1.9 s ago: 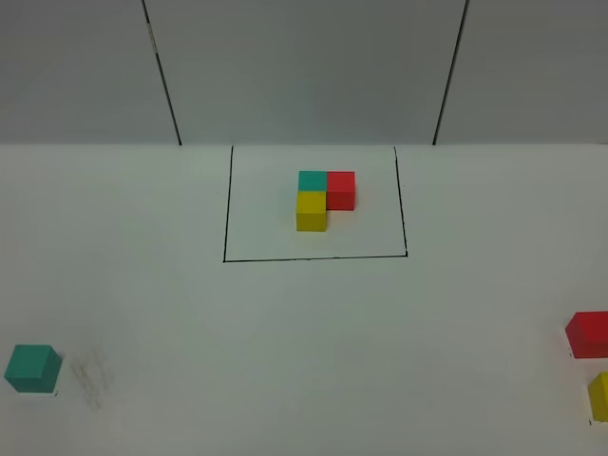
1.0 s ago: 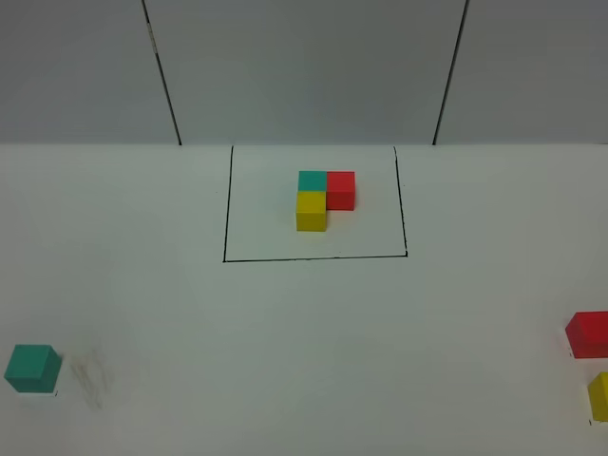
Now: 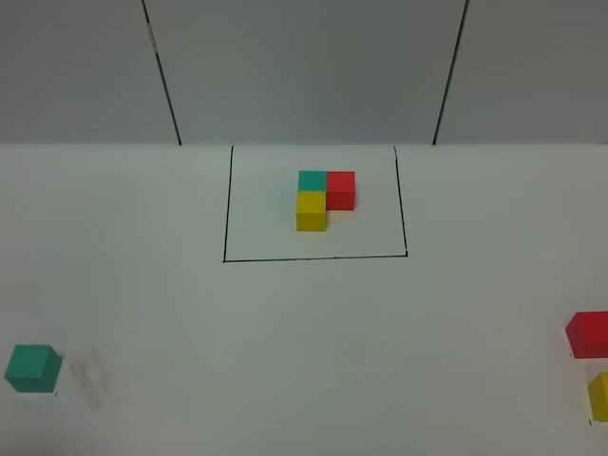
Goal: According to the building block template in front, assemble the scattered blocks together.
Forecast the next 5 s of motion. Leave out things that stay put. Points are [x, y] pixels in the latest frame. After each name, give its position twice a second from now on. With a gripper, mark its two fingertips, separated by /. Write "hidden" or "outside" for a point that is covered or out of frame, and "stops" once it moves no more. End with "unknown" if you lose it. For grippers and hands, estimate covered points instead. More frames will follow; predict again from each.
teal cube: [33, 369] [33, 369] [33, 369] [33, 369] [33, 369] [33, 369] [33, 369] [34, 369] [35, 370] [37, 368] [87, 304]
left gripper: outside outside outside [0, 372]/[25, 357] [0, 375]/[41, 358] [0, 375]/[53, 357] [0, 372]/[59, 356] [4, 370]/[55, 361] [8, 367]/[50, 367] [15, 363]/[47, 370] [71, 306]/[94, 300]

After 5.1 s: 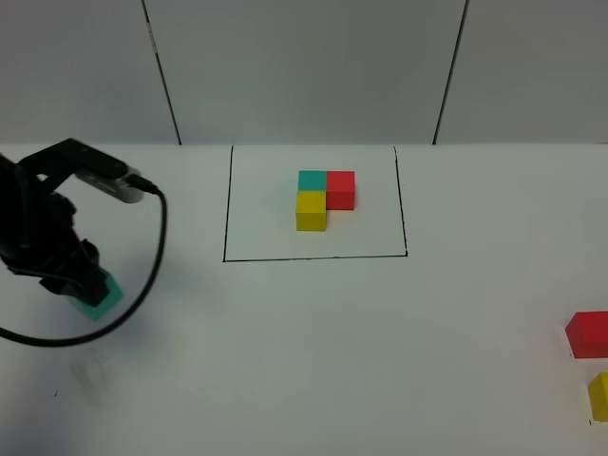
teal cube: [95, 294] [223, 280] [254, 304] [272, 313] [297, 313] [300, 323] stops
left gripper: [80, 296]/[102, 289] [210, 303]/[221, 281] [245, 323]/[244, 292] [267, 329]/[267, 301] [293, 327]/[293, 300] [295, 337]/[296, 307] [294, 340]/[298, 306] [265, 313]/[276, 281] [186, 232]/[213, 212] [116, 162]/[157, 152] outside

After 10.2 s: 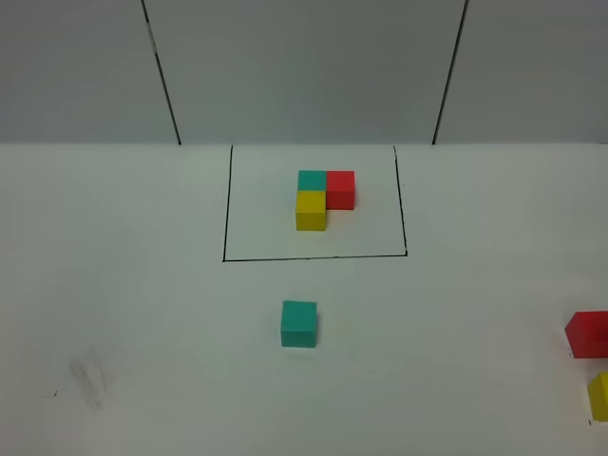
red cube: [590, 334] [590, 334] [590, 334] [590, 334] [588, 335] [587, 336] [559, 307] [459, 276] [403, 285] [392, 291] [364, 288]
right gripper: outside [567, 308]/[606, 299] [565, 322]/[606, 314] [561, 327]/[606, 321] [563, 333]/[605, 326] [568, 341]/[603, 332] [545, 314]/[568, 300] [450, 288]/[468, 267] [402, 301]/[404, 273] [395, 310]/[392, 279] [367, 307]/[364, 276]

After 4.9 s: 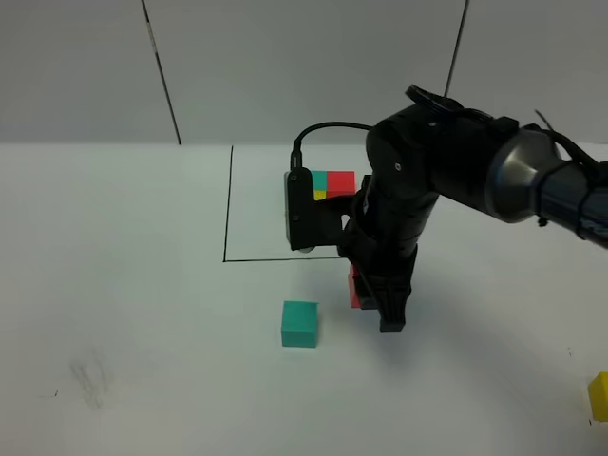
red cube: [368, 285] [347, 303] [337, 313] [337, 318] [337, 323] [333, 320] stops
right gripper: [371, 304]/[368, 274] [349, 321]/[348, 290] [339, 330]/[339, 300] [339, 335]/[339, 304] [338, 339]/[338, 309] [335, 336]/[335, 306] [334, 339]/[334, 308] [334, 340]/[333, 309] [335, 342]/[333, 310] [337, 360]/[336, 298] [385, 312]/[427, 257]

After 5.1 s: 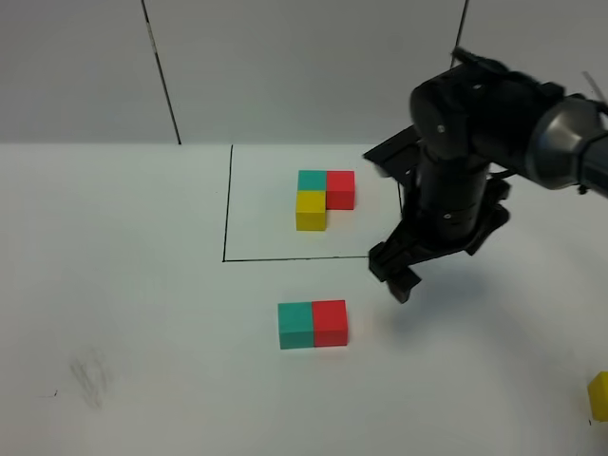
yellow cube: [606, 396] [606, 396] [606, 396] [606, 396] [606, 396] [605, 397] [557, 368] [471, 351] [355, 368] [303, 373] [291, 368]
right gripper: [400, 296]/[454, 245] [546, 339]/[606, 330] [561, 360]/[606, 355] [576, 381]/[606, 381] [573, 401]/[606, 403] [586, 404]/[606, 406] [539, 371]/[572, 375] [449, 352]/[496, 357] [329, 372]/[380, 373] [280, 378]/[327, 374] [269, 373]/[313, 368]

